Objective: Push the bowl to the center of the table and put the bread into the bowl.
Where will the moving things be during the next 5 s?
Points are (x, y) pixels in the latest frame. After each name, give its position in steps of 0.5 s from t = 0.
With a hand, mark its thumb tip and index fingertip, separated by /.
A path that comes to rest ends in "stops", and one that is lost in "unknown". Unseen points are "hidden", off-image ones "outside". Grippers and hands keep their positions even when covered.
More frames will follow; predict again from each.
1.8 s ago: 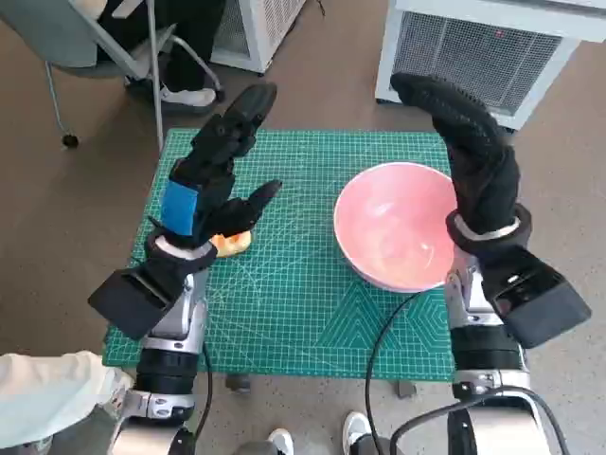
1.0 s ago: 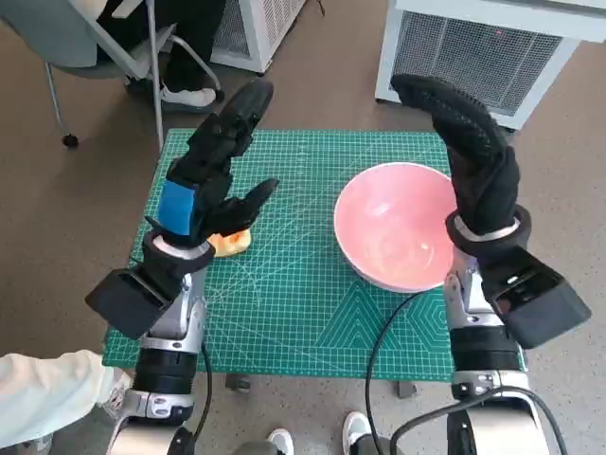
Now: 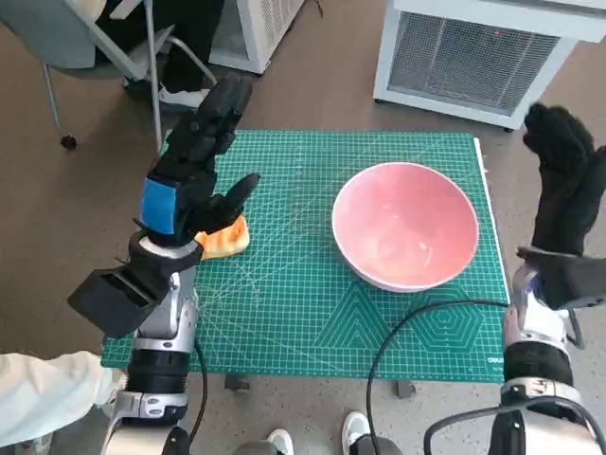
pink bowl: (406, 227) (403, 227) (401, 227) (382, 226) (352, 224) (344, 224) stops
left robot hand: (258, 176)/(248, 79) (255, 176)/(244, 80) (252, 176)/(239, 81) (245, 177)/(230, 83) (236, 181)/(217, 86) (228, 188)/(209, 93) (202, 185)/(187, 100) (200, 200)/(203, 127) (204, 215)/(216, 151) (213, 228)/(226, 172) (222, 242)/(237, 194)
right robot hand: (603, 150)/(554, 110) (564, 160)/(519, 135) (524, 171)/(485, 160) (494, 166)/(455, 160) (470, 150)/(430, 143) (456, 144)/(417, 140) (498, 100)/(449, 80) (510, 130)/(409, 74) (515, 145)/(394, 74) (517, 150)/(395, 78) (519, 155)/(397, 82)

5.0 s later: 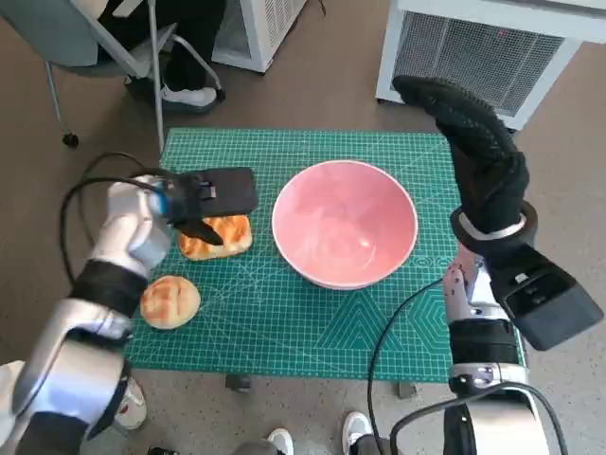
long bread roll: (214, 235) (212, 233) (210, 231) (208, 222) (204, 204) (253, 200) (302, 196) (341, 196) (344, 214) (347, 232) (347, 232)
left robot hand: (222, 242)/(237, 194) (223, 243)/(234, 198) (224, 244)/(232, 201) (224, 237)/(228, 193) (220, 218)/(223, 169) (260, 217)/(278, 168) (301, 217)/(333, 167) (328, 218)/(372, 165) (302, 224)/(349, 153) (276, 231)/(326, 142) (213, 266)/(255, 178)
right robot hand: (519, 155)/(397, 82) (521, 155)/(399, 81) (523, 156)/(401, 81) (524, 158)/(402, 81) (524, 161)/(400, 82) (524, 164)/(401, 84) (525, 167)/(403, 86) (525, 170)/(404, 87) (523, 171)/(403, 87) (522, 173)/(401, 87) (518, 172)/(397, 91)

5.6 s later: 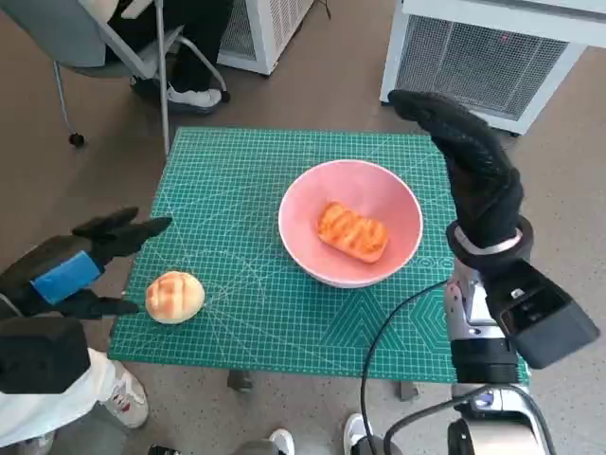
round bread bun: (169, 300) (169, 298) (169, 296) (171, 287) (178, 247) (186, 207) (272, 186) (324, 208) (321, 249) stops
left robot hand: (137, 307)/(170, 222) (151, 311)/(180, 239) (164, 314)/(190, 256) (175, 309)/(199, 263) (180, 273)/(207, 225) (185, 237)/(215, 187) (272, 214)/(304, 168) (321, 228)/(359, 186) (321, 245)/(365, 193) (330, 219)/(365, 128) (323, 169)/(313, 44)
right robot hand: (513, 172)/(392, 96) (516, 171)/(392, 94) (518, 170)/(391, 92) (520, 168)/(392, 90) (522, 167)/(394, 90) (524, 165)/(397, 90) (524, 164)/(397, 88) (529, 167)/(400, 87) (535, 168)/(404, 84) (542, 163)/(410, 79) (546, 147)/(413, 64)

